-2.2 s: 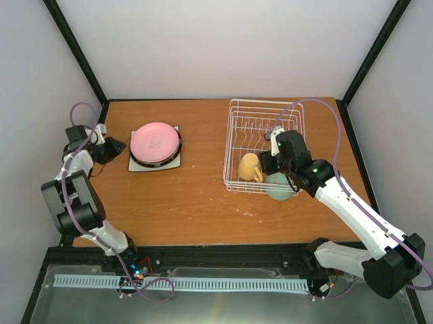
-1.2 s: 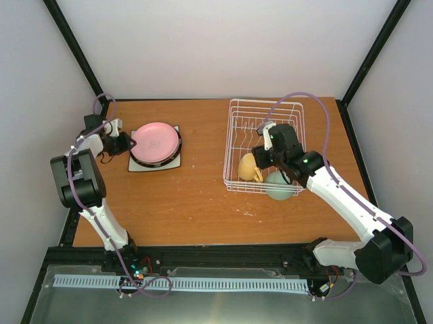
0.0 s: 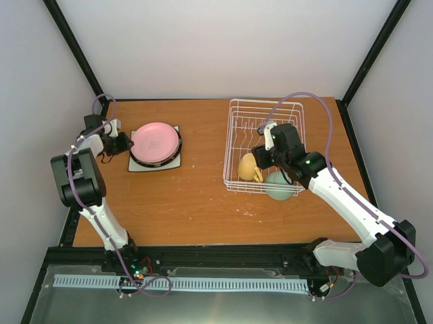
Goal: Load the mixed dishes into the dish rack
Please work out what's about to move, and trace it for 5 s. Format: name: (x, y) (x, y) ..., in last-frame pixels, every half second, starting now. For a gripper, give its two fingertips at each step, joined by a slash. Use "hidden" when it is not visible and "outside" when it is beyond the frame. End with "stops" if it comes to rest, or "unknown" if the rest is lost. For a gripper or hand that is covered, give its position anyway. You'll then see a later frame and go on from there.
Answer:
pink plate: (154, 142) (155, 142) (154, 137) (156, 131) (172, 129) (184, 129) (190, 131) (196, 128) (234, 120) (300, 109) (305, 125)
robot's left gripper: (129, 146)/(133, 144) (132, 146)/(134, 146) (133, 146)/(133, 145) (130, 133)/(131, 133) (156, 124)/(157, 124) (157, 128)/(158, 128) (165, 131)/(166, 131) (170, 129)/(178, 129) (124, 109)/(152, 108) (108, 119)/(138, 115) (109, 122)/(140, 118)
robot's right gripper: (253, 150)/(267, 145) (253, 150)/(267, 145) (253, 150)/(267, 145) (244, 150)/(258, 144) (210, 145)/(220, 139) (205, 140)/(212, 136) (196, 137)/(200, 135) (203, 132)/(205, 132) (226, 116)/(229, 115) (306, 115)/(309, 115) (315, 125)/(319, 126)

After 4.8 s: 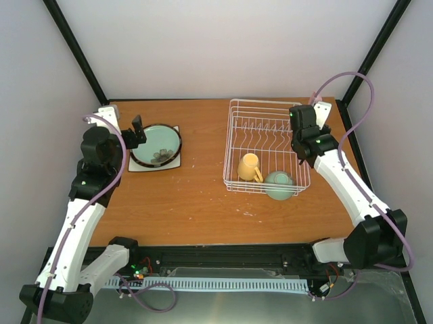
pink plate: (308, 124) (300, 127) (293, 128) stops
robot's left gripper: (109, 121)/(139, 117) (111, 124)/(141, 120) (112, 123)/(142, 119) (114, 120)/(144, 118) (115, 121)/(145, 118) (116, 130)/(143, 125) (113, 140)/(129, 133) (129, 156)/(134, 151) (124, 151)/(130, 145) (133, 148)/(140, 144) (129, 147)/(136, 143)
robot's right gripper: (317, 126)/(320, 127) (307, 130)/(311, 131) (303, 132)/(306, 133) (297, 132)/(300, 132) (290, 129)/(308, 131) (309, 114)/(335, 122) (320, 118)/(347, 127) (302, 126)/(323, 130) (294, 126)/(314, 129) (293, 123)/(313, 126) (292, 123)/(312, 125)

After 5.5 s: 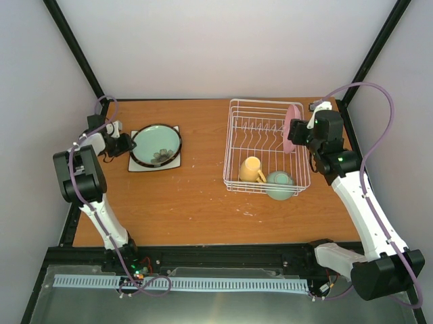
green flower plate: (156, 144) (156, 144) (156, 144) (156, 144) (156, 144) (157, 144) (159, 144) (161, 144) (164, 144) stops
robot's left gripper: (128, 149)/(136, 145) (129, 150)/(137, 146) (124, 143)/(130, 140) (128, 145)/(135, 143) (132, 147)/(138, 145) (133, 147)/(139, 145) (136, 147)/(139, 146) (139, 147)/(141, 147) (141, 142)/(142, 142) (144, 142)/(145, 142) (141, 143)/(141, 143)
robot's right gripper: (293, 121)/(313, 124) (293, 121)/(313, 123) (293, 120)/(313, 123) (293, 120)/(313, 122) (293, 119)/(313, 122) (293, 120)/(313, 122) (293, 120)/(313, 122) (288, 119)/(308, 121) (223, 137)/(235, 131) (181, 157)/(190, 150) (178, 155)/(188, 150)

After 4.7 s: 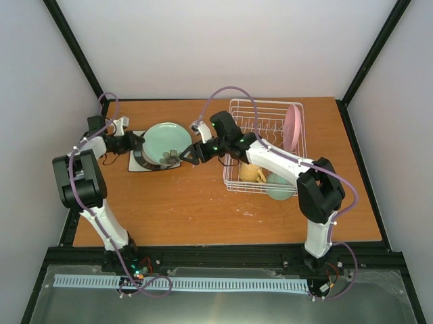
green flower plate: (167, 144) (164, 147) (163, 148) (161, 148) (160, 147) (162, 146) (167, 145) (172, 143) (181, 154) (186, 163) (186, 164)
robot's left gripper: (143, 141)/(143, 141) (141, 148)/(141, 147) (141, 147)/(142, 147) (140, 147)/(140, 147) (139, 147)/(140, 146) (143, 143)/(143, 142) (149, 140)/(150, 140) (150, 139)/(150, 139) (165, 140)/(166, 139) (168, 143)/(168, 143) (165, 145)/(166, 145)
robot's right gripper: (180, 158)/(190, 152) (174, 154)/(185, 149) (177, 158)/(190, 154) (173, 155)/(184, 154) (176, 155)/(182, 155) (175, 156)/(181, 156) (178, 157)/(185, 157) (186, 157)/(191, 157) (178, 152)/(178, 152) (175, 153)/(183, 152) (176, 140)/(188, 135)

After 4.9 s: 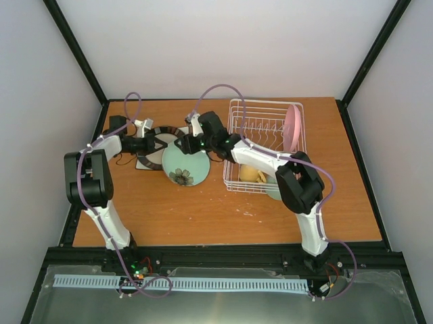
green flower plate: (186, 163) (186, 167) (191, 170) (191, 170) (191, 170) (191, 170) (193, 169) (190, 152) (182, 135) (181, 127) (180, 127)
robot's left gripper: (166, 145)/(166, 145) (163, 142)/(163, 142) (163, 142)/(163, 142) (162, 151)/(168, 149) (168, 153)/(175, 152) (172, 157)/(175, 157) (175, 157)/(175, 157) (173, 143)/(173, 143) (157, 127)/(157, 127) (156, 119)/(156, 119) (154, 117)/(154, 117)
robot's right gripper: (175, 143)/(187, 138) (177, 148)/(187, 140) (190, 136)/(200, 129) (188, 137)/(199, 130) (191, 120)/(202, 111) (195, 124)/(206, 114) (196, 124)/(207, 115) (199, 127)/(211, 118) (218, 114)/(229, 111) (211, 127)/(217, 127) (213, 126)/(218, 127)

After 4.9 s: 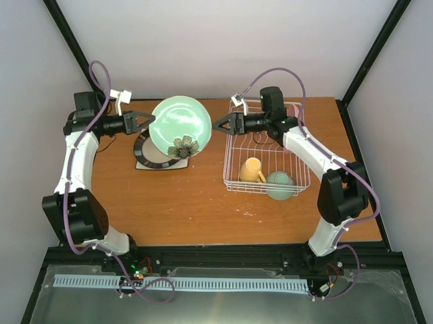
green flower plate: (180, 128) (179, 124) (179, 124) (179, 124) (180, 123) (183, 118) (236, 106) (273, 120) (277, 126) (286, 126) (279, 128)
robot's left gripper: (154, 118)/(155, 118) (153, 114)/(154, 114) (153, 114)/(154, 114) (154, 114)/(155, 114) (155, 112)/(156, 112) (147, 109)/(161, 112) (120, 103)/(144, 108) (99, 109)/(128, 108) (94, 112)/(124, 109) stops
robot's right gripper: (212, 127)/(218, 127) (213, 125)/(216, 124) (205, 131)/(208, 131) (200, 131)/(202, 131) (198, 132)/(198, 132) (201, 127)/(202, 127) (254, 116)/(255, 117) (283, 131)/(284, 132) (286, 132)/(287, 132) (298, 128)/(299, 128) (291, 129)/(292, 130)

